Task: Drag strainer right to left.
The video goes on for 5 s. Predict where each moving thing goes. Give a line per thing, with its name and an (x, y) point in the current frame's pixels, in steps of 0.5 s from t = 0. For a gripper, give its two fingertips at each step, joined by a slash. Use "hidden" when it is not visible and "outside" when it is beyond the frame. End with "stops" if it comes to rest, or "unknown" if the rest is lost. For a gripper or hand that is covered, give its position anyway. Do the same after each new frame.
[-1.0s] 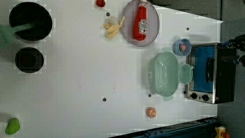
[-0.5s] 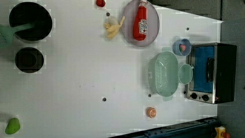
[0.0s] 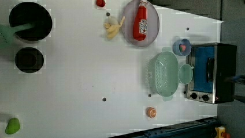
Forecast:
green oval strainer: (164, 74) (164, 74) (164, 74) (164, 74) (162, 74) (153, 74) (144, 75) (130, 76) (127, 72) (113, 74) (105, 75)
black two-finger gripper: (225, 79)/(232, 97) (179, 78)/(188, 94) (168, 67)/(172, 83) (157, 69)/(160, 84) (153, 70)/(155, 85) (143, 70)/(144, 86) (133, 70)/(134, 87) (115, 71)/(117, 88) (114, 65)/(114, 83) (99, 68)/(99, 88) (90, 68)/(91, 88)

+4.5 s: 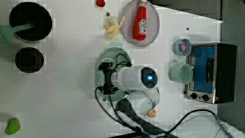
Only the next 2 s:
green oval strainer: (114, 74) (106, 75) (98, 76) stops
black two-finger gripper: (99, 68)/(100, 88) (90, 68)/(91, 88) (81, 69)/(83, 88) (96, 67)/(101, 88) (157, 49)/(165, 70)

